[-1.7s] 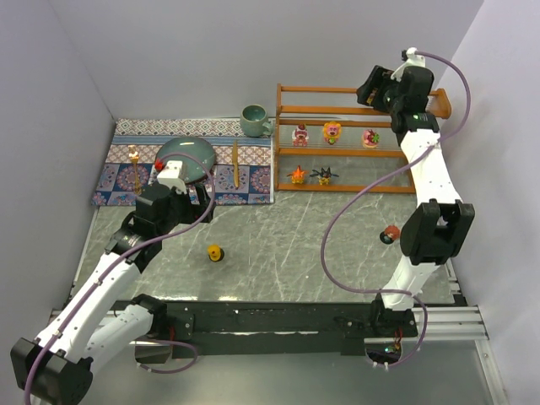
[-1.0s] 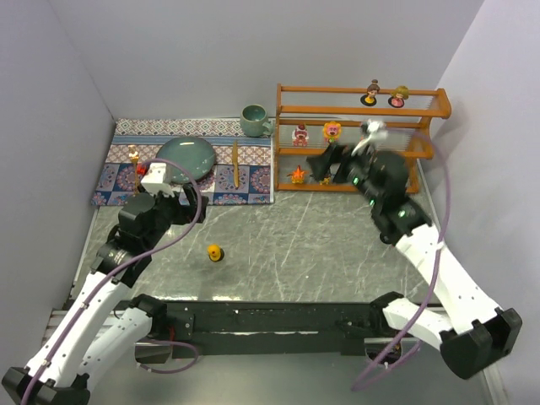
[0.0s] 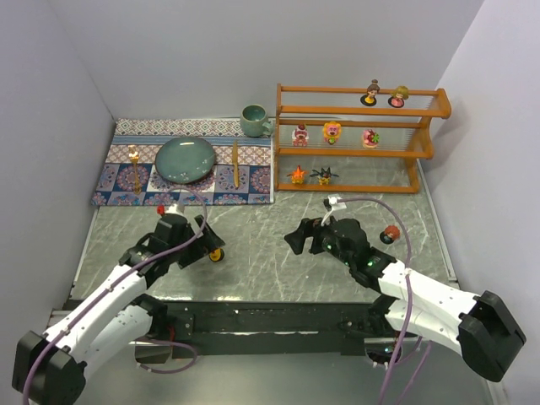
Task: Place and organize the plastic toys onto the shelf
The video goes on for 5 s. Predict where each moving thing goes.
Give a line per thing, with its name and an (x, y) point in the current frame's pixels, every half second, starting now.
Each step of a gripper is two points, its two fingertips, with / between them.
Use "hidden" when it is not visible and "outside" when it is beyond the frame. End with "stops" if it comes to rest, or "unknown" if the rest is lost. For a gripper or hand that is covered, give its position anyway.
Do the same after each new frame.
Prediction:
yellow-haired doll figurine: (216, 253) hidden hidden hidden hidden (223, 243) (223, 243) hidden hidden hidden hidden
robot's left gripper: (201, 255)/(223, 242) (213, 259)/(235, 247) (218, 255)/(239, 244) (228, 252)/(249, 242) (239, 242)/(261, 233) (227, 203)/(252, 195) (169, 202)/(197, 192) stops
robot's right gripper: (286, 236)/(307, 231) (285, 238)/(307, 233) (284, 239)/(306, 234) (284, 239)/(306, 234) (284, 240)/(306, 235) (267, 251)/(289, 245) (214, 245)/(239, 240) (211, 240)/(230, 238) (218, 242)/(232, 241) (224, 246)/(241, 243) (222, 244)/(239, 241)

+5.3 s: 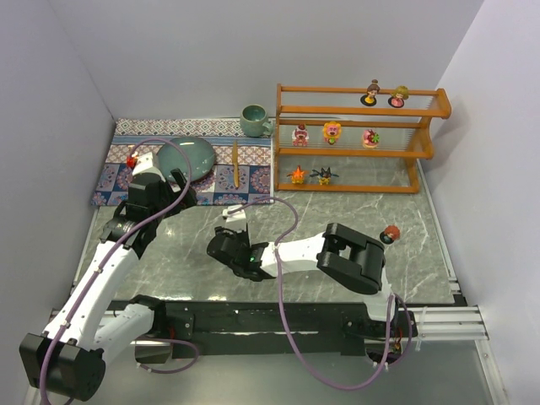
robot's left gripper: (166, 202)/(193, 191) (167, 201)/(194, 191) (172, 203)/(198, 193) (177, 206)/(203, 197) (179, 209)/(205, 200) stops
robot's right gripper: (223, 241)/(236, 238) (230, 240)/(242, 236) (268, 182)/(282, 179) (324, 116)/(339, 116) (341, 93)/(355, 93) (339, 90)/(352, 90) (337, 87)/(350, 87) (335, 91)/(348, 91) stops

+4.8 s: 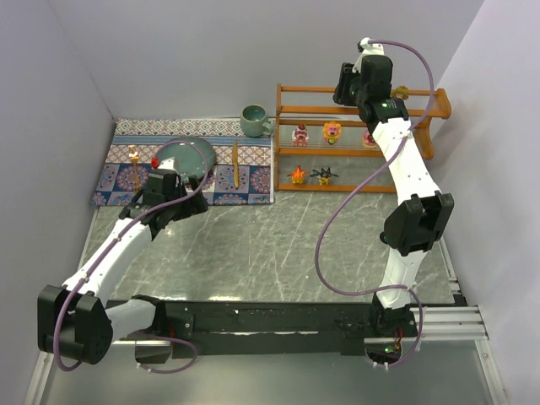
robot's right gripper: (337, 91)/(350, 92) (338, 91)/(351, 91) (337, 91)/(352, 92) (334, 91)/(355, 93) (351, 119)/(378, 123) (368, 210)/(393, 222) (385, 229)/(402, 244) (383, 231)/(398, 245) (385, 229)/(398, 242) (388, 231)/(397, 240) (390, 224)/(397, 230)

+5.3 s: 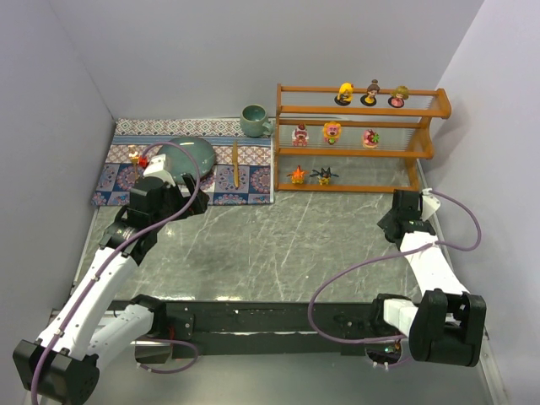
red-haired doll figurine: (392, 232) (392, 232) (392, 232) (392, 232) (392, 232) (387, 229) (354, 219) (323, 208) (310, 198) (305, 230) (287, 243)
robot's left gripper: (180, 202)/(207, 196) (181, 202)/(208, 197) (181, 202)/(209, 197) (182, 202)/(209, 197) (183, 202)/(210, 198) (183, 202)/(210, 198) (183, 202)/(210, 198) (184, 204)/(212, 201) (198, 207)/(224, 208) (211, 205)/(235, 213) (202, 201)/(229, 208)
robot's right gripper: (388, 226)/(401, 237) (388, 222)/(401, 236) (390, 227)/(402, 241) (394, 225)/(404, 239) (394, 225)/(402, 238) (393, 226)/(401, 237) (357, 210)/(370, 215) (318, 211)/(330, 208) (308, 193)/(319, 189) (305, 227)/(317, 223) (281, 241)/(292, 235)

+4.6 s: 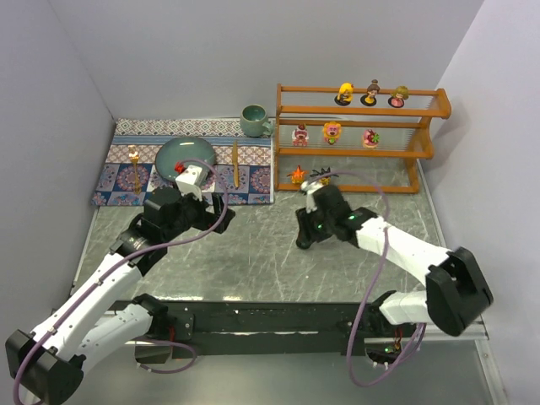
red-haired doll figurine: (305, 239) (282, 244) hidden hidden hidden hidden hidden hidden hidden hidden hidden
robot's left gripper: (209, 204)/(234, 212) (202, 201)/(229, 208) (202, 201)/(229, 208) (201, 202)/(228, 208) (200, 203)/(227, 209) (200, 204)/(227, 209) (200, 204)/(227, 210) (200, 206)/(227, 211) (198, 206)/(225, 210) stops
robot's right gripper: (300, 237)/(311, 232) (278, 243)/(289, 237) (271, 248)/(288, 239) (268, 244)/(290, 239) (270, 238)/(288, 236) (272, 239)/(287, 238) (270, 223)/(285, 221) (292, 151)/(309, 149) (307, 112)/(324, 111) (313, 91)/(329, 91) (308, 88)/(324, 87)

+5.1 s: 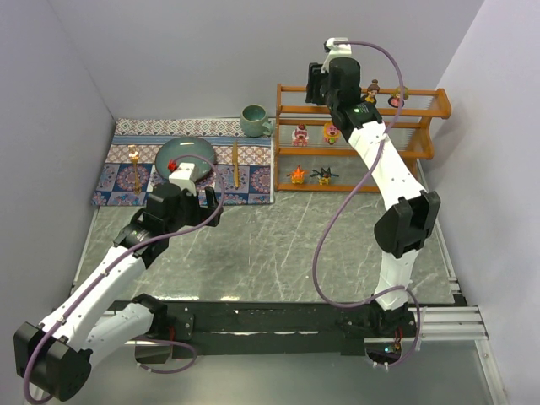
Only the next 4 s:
robot's left gripper: (194, 205)/(222, 208) (195, 205)/(222, 208) (195, 205)/(222, 208) (195, 205)/(222, 208) (191, 201)/(219, 205) (155, 193)/(186, 193) (118, 203)/(147, 194) (115, 204)/(144, 193) (114, 203)/(142, 192)
robot's right gripper: (308, 87)/(324, 86) (309, 90)/(324, 89) (307, 90)/(324, 89) (304, 90)/(326, 90) (314, 83)/(341, 83) (360, 152)/(393, 154) (400, 204)/(430, 214) (402, 212)/(431, 226) (403, 211)/(432, 225)

